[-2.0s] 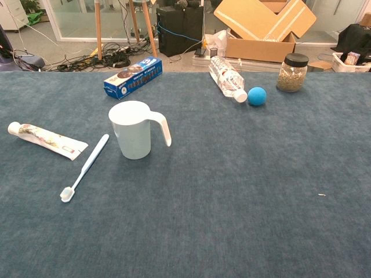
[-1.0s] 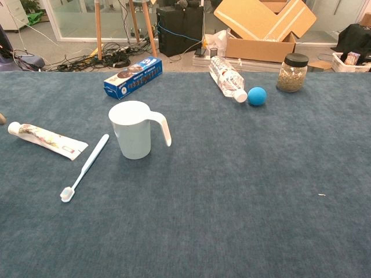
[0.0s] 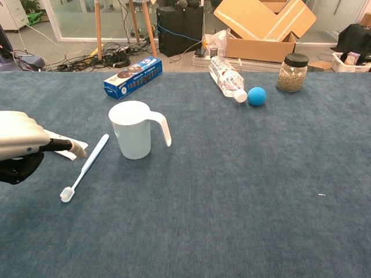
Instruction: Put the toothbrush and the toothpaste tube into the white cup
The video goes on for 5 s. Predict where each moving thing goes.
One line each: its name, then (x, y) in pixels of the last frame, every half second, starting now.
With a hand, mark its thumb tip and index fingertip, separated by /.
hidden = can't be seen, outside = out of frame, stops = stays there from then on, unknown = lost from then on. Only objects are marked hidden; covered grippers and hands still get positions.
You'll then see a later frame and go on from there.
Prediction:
light blue toothbrush: (86, 167) (86, 167) (85, 167) (82, 165) (75, 161) stops
five-fingered robot hand: (38, 159)/(84, 156) (55, 164)/(93, 164) (60, 167)/(92, 169) (54, 168)/(84, 171) (42, 164)/(71, 167) (37, 161)/(67, 167) (38, 167)/(61, 146) (62, 157)/(73, 131) (79, 158)/(88, 134) (83, 161)/(88, 139) (86, 163)/(87, 144)

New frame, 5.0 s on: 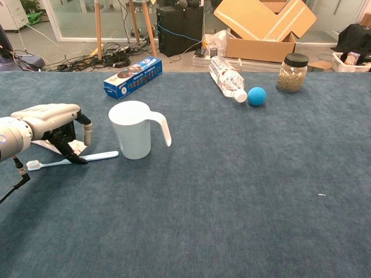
light blue toothbrush: (74, 160) (74, 160) (72, 160) (70, 160) (69, 162) (62, 159) (45, 139) (43, 90) (86, 40) (126, 39) (146, 53)
five-fingered robot hand: (86, 163)/(87, 144) (90, 162)/(89, 148) (90, 159)/(88, 152) (89, 162)/(87, 153) (89, 163)/(86, 154) (82, 157)/(79, 150) (64, 138)/(61, 129) (59, 86)/(53, 76) (99, 24)/(90, 15) (136, 20)/(127, 13) (154, 41)/(147, 36)

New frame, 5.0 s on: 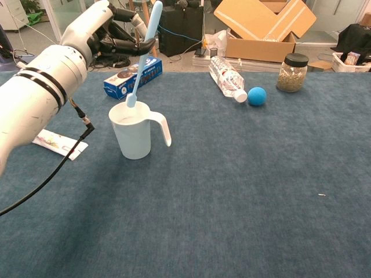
light blue toothbrush: (146, 53) (146, 59) (143, 71) (139, 78) (136, 83) (131, 83) (125, 84) (120, 100) (117, 107) stops
five-fingered robot hand: (154, 41)/(147, 36) (155, 48)/(147, 43) (152, 60)/(144, 55) (148, 68)/(141, 62) (144, 72)/(138, 66) (138, 73)/(132, 67) (129, 75)/(123, 68) (133, 90)/(128, 73) (133, 85)/(129, 62) (104, 74)/(103, 42) (23, 105)/(45, 51)

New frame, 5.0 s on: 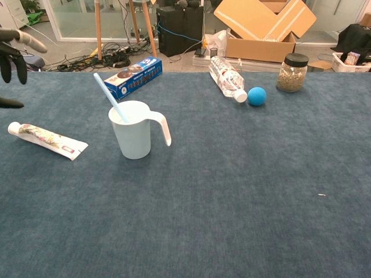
floral toothpaste tube: (48, 140) (48, 140) (48, 140) (47, 141) (46, 142) (48, 140) (46, 139) (41, 137) (30, 129) (18, 118) (14, 103)
five-fingered robot hand: (23, 105)/(45, 51) (18, 131)/(50, 90) (23, 141)/(57, 108) (22, 143)/(40, 123) (22, 145)/(28, 128) (25, 142)/(37, 126) (27, 137)/(36, 126) (22, 132)/(29, 122) (9, 119)/(16, 109) (0, 105)/(4, 95) (0, 87)/(2, 76)

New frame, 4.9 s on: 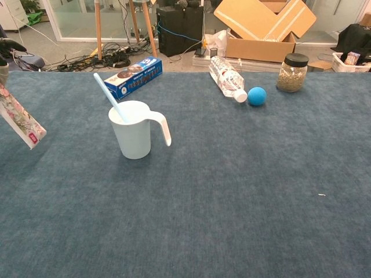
floral toothpaste tube: (13, 111) (21, 74) (37, 60) (64, 58) (90, 58) (103, 70) (113, 82) (122, 96) (124, 104) (118, 105) (115, 106)
five-fingered robot hand: (0, 96)/(1, 85) (0, 55)/(6, 42) (16, 38)/(25, 26) (51, 37)/(60, 24) (80, 39)/(89, 28) (95, 53)/(104, 41) (106, 68)/(112, 56) (120, 85)/(126, 73) (123, 95)/(129, 84) (119, 100)/(130, 93) (116, 100)/(133, 88)

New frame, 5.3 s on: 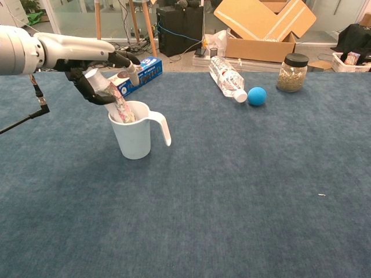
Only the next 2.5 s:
five-fingered robot hand: (115, 100)/(136, 84) (108, 99)/(130, 84) (98, 97)/(125, 76) (60, 85)/(94, 50) (15, 74)/(50, 31) outside

